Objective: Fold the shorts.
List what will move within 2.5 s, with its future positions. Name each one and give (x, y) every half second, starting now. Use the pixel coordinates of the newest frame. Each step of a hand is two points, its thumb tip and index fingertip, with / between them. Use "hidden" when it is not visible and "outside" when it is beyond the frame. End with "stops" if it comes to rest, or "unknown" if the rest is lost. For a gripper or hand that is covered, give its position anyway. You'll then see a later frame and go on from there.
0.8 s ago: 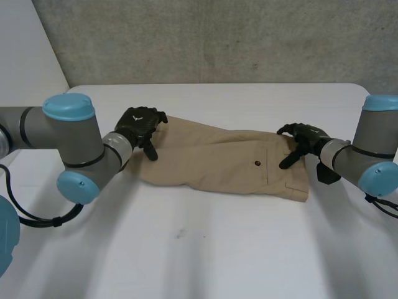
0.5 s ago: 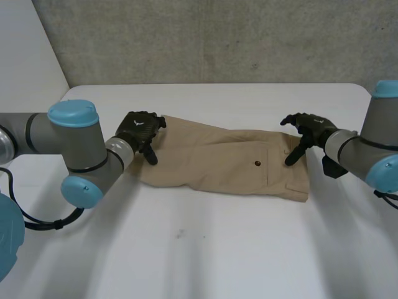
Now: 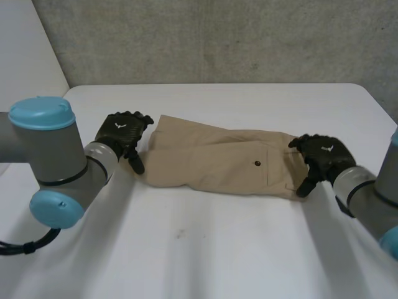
tan shorts: (220, 159) (229, 157) (236, 164) (216, 171) stops
left robot hand: (141, 172)/(152, 122) (137, 176)/(148, 121) (134, 176)/(145, 120) (141, 136)/(151, 76) (134, 122)/(142, 58) (127, 109)/(134, 41)
right robot hand: (300, 194)/(289, 146) (315, 179)/(308, 147) (266, 133)/(247, 108) (223, 144)/(204, 85) (259, 122)/(249, 58) (296, 101)/(293, 32)

